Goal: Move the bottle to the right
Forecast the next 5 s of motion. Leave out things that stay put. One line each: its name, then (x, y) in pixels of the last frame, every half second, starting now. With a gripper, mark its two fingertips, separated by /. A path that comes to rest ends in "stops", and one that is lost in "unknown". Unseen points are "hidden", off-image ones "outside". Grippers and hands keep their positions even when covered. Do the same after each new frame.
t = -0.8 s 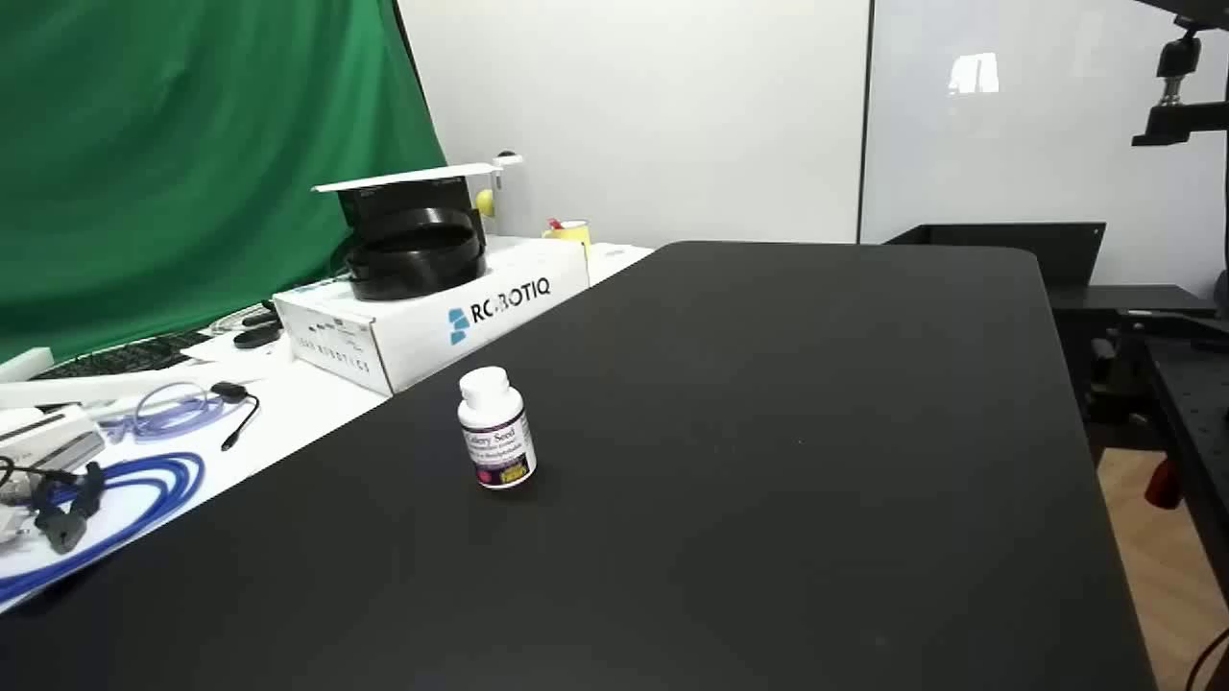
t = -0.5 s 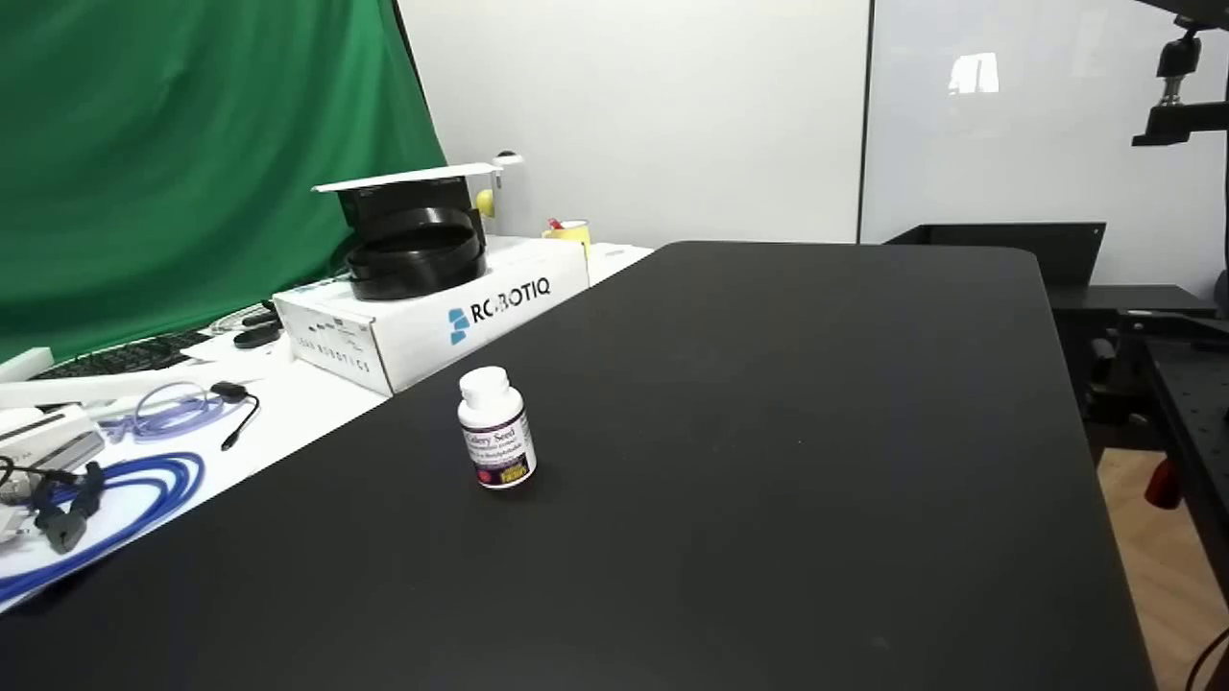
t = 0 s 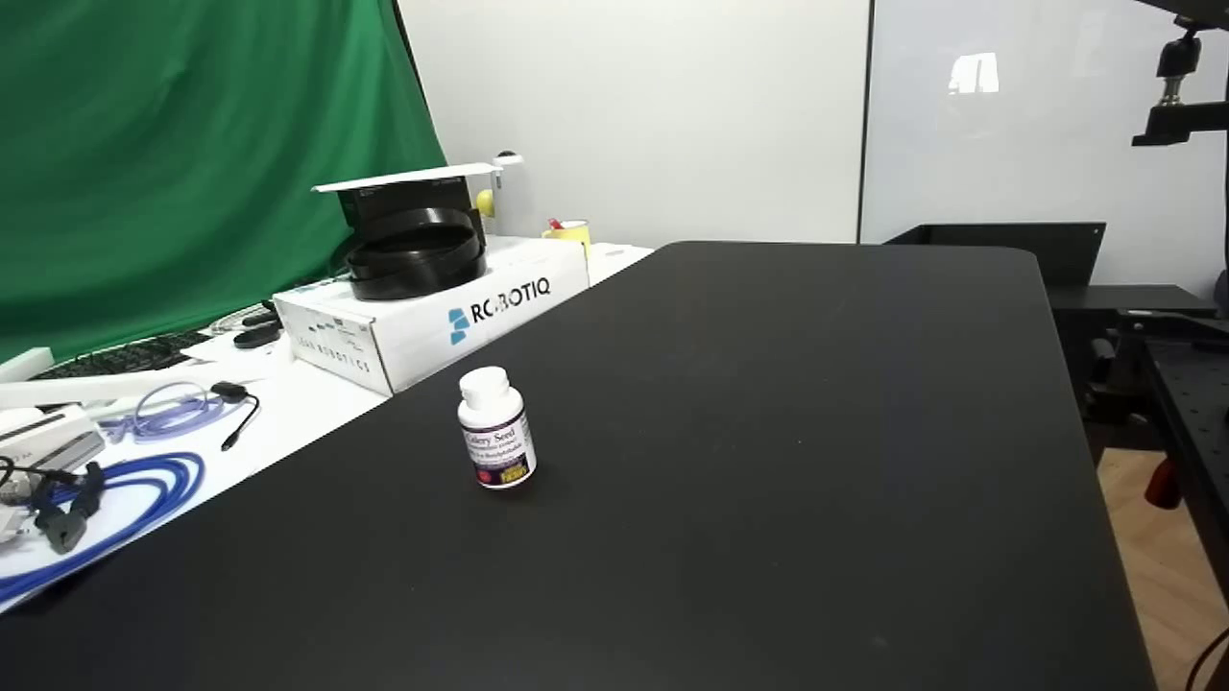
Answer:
gripper: outside outside outside (768, 10)/(723, 14) (646, 29)/(583, 43) (587, 35)/(514, 49) (535, 68)/(457, 76) (514, 215)/(439, 240) (515, 298)/(447, 335) (508, 328)/(440, 371) (516, 345)/(450, 391)

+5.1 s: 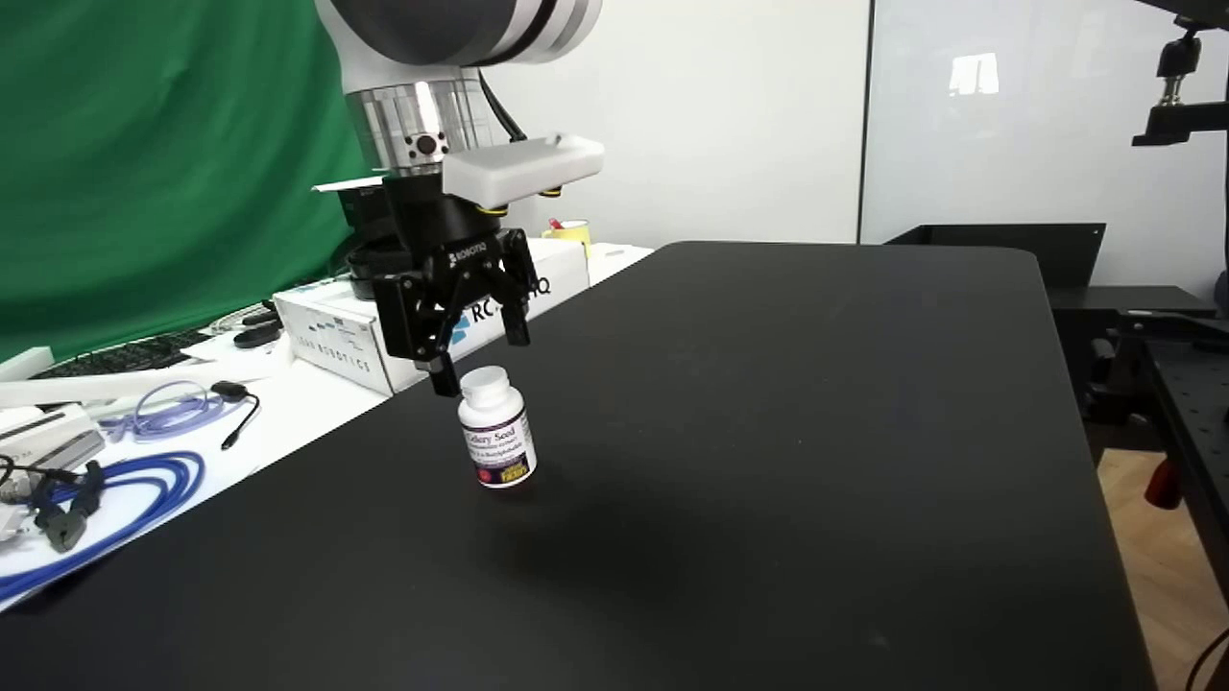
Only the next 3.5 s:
white pill bottle: (495, 430) (496, 425) (524, 356) (603, 264) (696, 222) (739, 236) (764, 264) (787, 290)
gripper: (516, 347)/(452, 394) (505, 383)/(469, 413) (518, 333)/(492, 355) (605, 225)/(583, 241) (705, 182)/(687, 192) (769, 205)/(752, 214) (794, 247)/(777, 256) (806, 241)/(780, 253)

